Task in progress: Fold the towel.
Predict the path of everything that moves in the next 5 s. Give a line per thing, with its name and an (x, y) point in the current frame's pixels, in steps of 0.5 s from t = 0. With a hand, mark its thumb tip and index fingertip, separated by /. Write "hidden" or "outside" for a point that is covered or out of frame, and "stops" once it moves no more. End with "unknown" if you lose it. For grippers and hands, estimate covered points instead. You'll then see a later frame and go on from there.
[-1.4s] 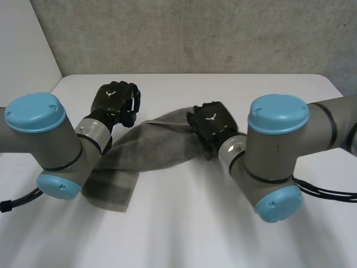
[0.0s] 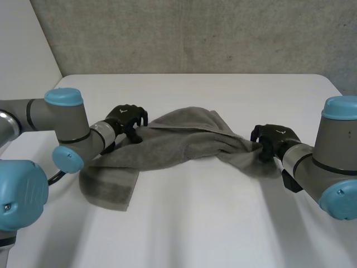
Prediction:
gray towel: (171, 149) (167, 145) (163, 140) (162, 140) (165, 145) (169, 145) (184, 138) (189, 136) (178, 45) (185, 138) (190, 152)
left five-fingered robot hand: (139, 141)/(146, 125) (128, 156)/(136, 140) (116, 171)/(125, 155) (105, 183)/(116, 166) (95, 192)/(107, 171) (85, 181)/(96, 160) (63, 151)/(77, 126) (78, 119)/(89, 99) (58, 20)/(62, 2) (69, 153)/(80, 137) (83, 153)/(95, 139)
right five-fingered robot hand: (262, 158)/(253, 141) (263, 153)/(251, 136) (263, 149)/(250, 130) (265, 150)/(250, 130) (266, 158)/(251, 138) (275, 158)/(260, 137) (311, 123)/(296, 108) (299, 110)/(283, 96) (299, 36)/(287, 13) (302, 141)/(285, 123) (295, 152)/(279, 140)

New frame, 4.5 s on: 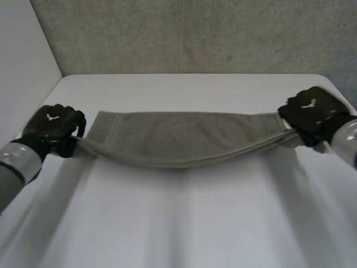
gray towel: (185, 138) (190, 152) (190, 149) (191, 146) (192, 144) (195, 143) (251, 154) (231, 154) (211, 155) (208, 154) (182, 150)
left five-fingered robot hand: (69, 153)/(80, 137) (83, 153)/(95, 139) (91, 148)/(103, 121) (99, 142)/(112, 102) (106, 146)/(119, 96) (110, 162)/(124, 110) (106, 149)/(117, 94) (119, 145)/(130, 88) (132, 140)/(142, 82) (137, 149)/(148, 92) (122, 125)/(127, 63)
right five-fingered robot hand: (302, 141)/(285, 123) (295, 152)/(279, 140) (290, 142)/(273, 117) (285, 132)/(267, 93) (287, 137)/(271, 99) (298, 164)/(288, 149) (356, 142)/(355, 119) (299, 149)/(287, 117) (241, 156)/(219, 114) (266, 177)/(254, 157) (148, 177)/(136, 164)

